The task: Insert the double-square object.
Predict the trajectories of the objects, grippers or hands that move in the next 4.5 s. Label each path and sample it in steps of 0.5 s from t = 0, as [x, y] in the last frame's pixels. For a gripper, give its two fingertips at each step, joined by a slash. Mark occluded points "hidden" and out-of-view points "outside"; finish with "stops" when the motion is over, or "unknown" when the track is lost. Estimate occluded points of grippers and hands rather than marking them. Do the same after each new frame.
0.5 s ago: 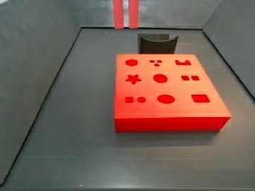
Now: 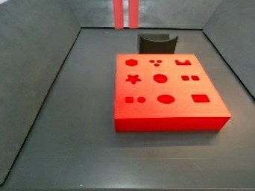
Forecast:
red double-square peg: [126, 1] [143, 8] [160, 16] [175, 23] [184, 31] [192, 39] [196, 44] [195, 45] [202, 49] [200, 57]
gripper: outside outside outside [187, 1]/[166, 4] [198, 12]/[177, 15] [204, 21]/[184, 23] [207, 28]/[188, 30] [208, 31]/[189, 32] [215, 35]/[196, 35] [212, 44]/[195, 44]

